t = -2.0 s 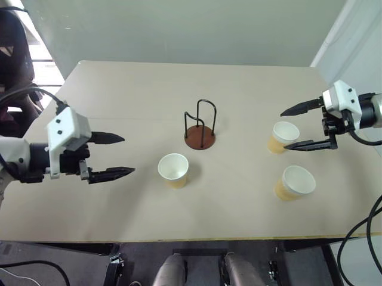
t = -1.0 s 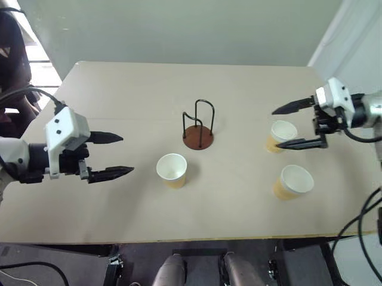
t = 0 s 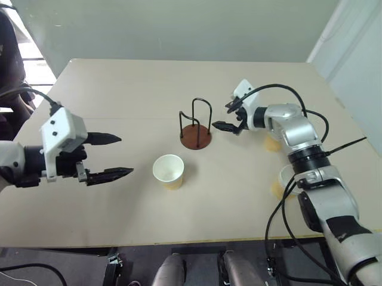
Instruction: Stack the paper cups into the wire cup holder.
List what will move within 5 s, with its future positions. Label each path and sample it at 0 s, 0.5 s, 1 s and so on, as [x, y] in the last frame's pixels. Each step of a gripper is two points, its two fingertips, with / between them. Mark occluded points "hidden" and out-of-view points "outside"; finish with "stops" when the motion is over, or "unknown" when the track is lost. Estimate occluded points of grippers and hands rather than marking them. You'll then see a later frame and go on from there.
wire cup holder with wooden base: [196, 127] [196, 127] [196, 126] [204, 150] [211, 174] [212, 177] [205, 179] [206, 177] [213, 174] stops
left gripper: [122, 139]/[134, 169] [119, 143]/[132, 173] [118, 143]/[131, 173] [121, 141]/[134, 171] [125, 140]/[136, 169] [125, 140]/[136, 169] [126, 141]/[137, 171] [130, 139]/[139, 169] [131, 138]/[140, 168] [130, 140]/[138, 169] [130, 145]/[138, 174]
right gripper: [225, 106]/[211, 124] [214, 112]/[202, 123] [206, 111]/[204, 113] [212, 133]/[211, 136] [219, 155]/[218, 159] [220, 158]/[219, 162] [216, 161]/[214, 165] [220, 161]/[218, 164] [226, 157]/[224, 161] [221, 156]/[220, 160] [223, 156]/[221, 160]

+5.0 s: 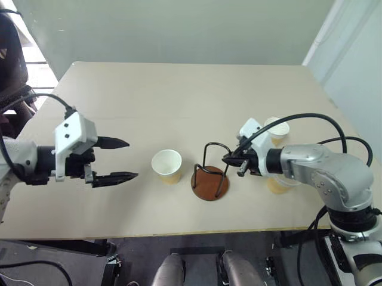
wire cup holder with wooden base: [211, 174] [206, 177] [206, 173] [208, 175] [210, 172] [211, 170] [212, 169] [212, 168] [214, 167] [207, 178] [206, 181]
right gripper: [223, 156]/[221, 160] [218, 159]/[216, 162] [218, 155]/[217, 159] [219, 156]/[217, 160] [220, 154]/[219, 157] [221, 152]/[219, 155] [223, 151]/[221, 154] [224, 151]/[222, 154] [226, 150]/[224, 153] [217, 159]/[215, 164] [226, 147]/[220, 169]

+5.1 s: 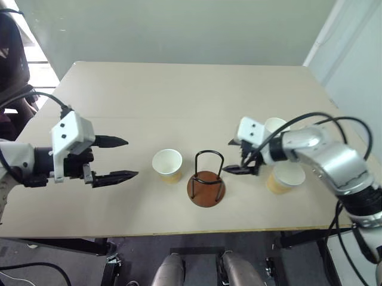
yellow paper cup: [286, 176] [290, 180] [284, 175] [283, 173] [274, 162] [230, 118] [215, 151] [214, 161] [209, 172] [207, 178] [205, 178]
left gripper: [128, 143]/[138, 173] [133, 142]/[140, 172] [143, 144]/[146, 178] [138, 145]/[142, 180] [134, 145]/[139, 181] [134, 143]/[140, 178] [130, 145]/[137, 180] [129, 146]/[136, 181] [128, 145]/[136, 180] stops
right gripper: [228, 144]/[222, 169] [281, 135]/[282, 170] [285, 163]/[291, 196] [284, 170]/[284, 189] [277, 166]/[272, 175] [249, 116]/[238, 134] [227, 152]/[220, 164] [224, 163]/[221, 174] [220, 152]/[226, 167] [250, 106]/[256, 134] [270, 124]/[270, 146]

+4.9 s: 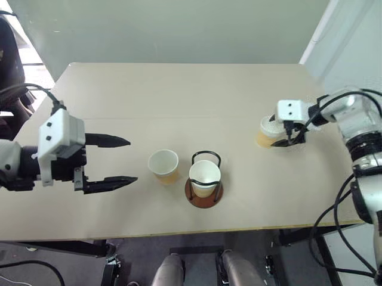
yellow paper cup: [270, 132] [274, 132] [246, 113] [222, 128] [216, 146] [212, 154] [203, 170] [202, 174] [203, 174] [204, 174] [207, 173]
yellow paper cup: [164, 166] [164, 166] [164, 166] [164, 166] [162, 166] [161, 166] [161, 166] [162, 166] [162, 166] [163, 161] [163, 151]
left gripper: [131, 144]/[138, 178] [127, 144]/[135, 179] [129, 144]/[137, 179] [131, 143]/[138, 178] [130, 146]/[137, 180] [130, 147]/[137, 181] [130, 147]/[137, 182] [139, 152]/[143, 185] [159, 160]/[158, 189] [168, 159]/[167, 178] [164, 155]/[167, 160]
right gripper: [269, 121]/[270, 145] [273, 136]/[270, 147] [260, 114]/[249, 131] [243, 126]/[231, 146] [229, 147]/[221, 162] [223, 156]/[216, 169] [210, 155]/[217, 179] [225, 120]/[236, 161] [260, 81]/[267, 128] [272, 101]/[278, 147] [275, 130]/[285, 175]

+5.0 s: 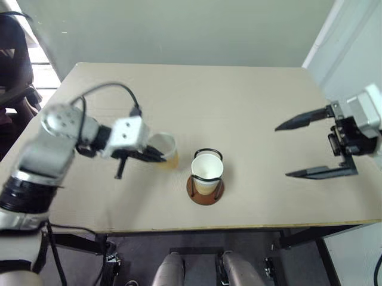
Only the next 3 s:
yellow paper cup: [207, 173] [208, 173] [211, 174] [213, 174] stops
yellow paper cup: [163, 151] [198, 128] [217, 148] [215, 155] [216, 161] [216, 167] [216, 170]
left gripper: [164, 155]/[167, 160] [192, 132]/[195, 142] [211, 153]/[213, 161] [211, 158]/[211, 166] [214, 158]/[206, 171] [218, 157]/[201, 176] [223, 150]/[198, 179]
right gripper: [275, 130]/[285, 175] [278, 138]/[289, 185] [289, 135]/[296, 191] [307, 116]/[306, 172] [306, 115]/[304, 171] [305, 115]/[303, 169] [300, 117]/[299, 170]

